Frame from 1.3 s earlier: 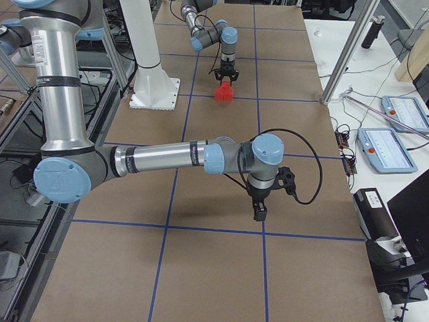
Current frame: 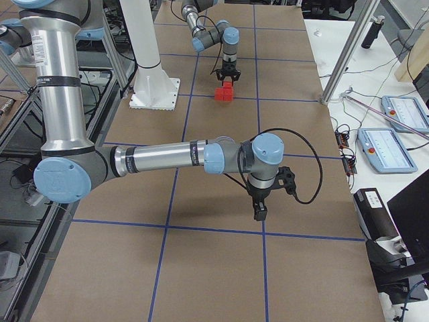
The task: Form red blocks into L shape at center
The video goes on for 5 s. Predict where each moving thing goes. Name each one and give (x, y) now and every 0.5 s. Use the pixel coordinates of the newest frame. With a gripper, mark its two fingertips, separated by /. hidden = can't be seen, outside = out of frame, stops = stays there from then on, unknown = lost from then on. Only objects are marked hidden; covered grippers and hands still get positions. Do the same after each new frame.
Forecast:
robot's left gripper: (231, 89)/(223, 88) (231, 89)/(223, 88) (232, 89)/(223, 89) (232, 89)/(223, 89) (232, 90)/(224, 90) (233, 91)/(224, 91) (235, 90)/(222, 90) (236, 87)/(222, 88) (248, 68)/(234, 70) (264, 35)/(254, 40) (259, 10)/(254, 16)

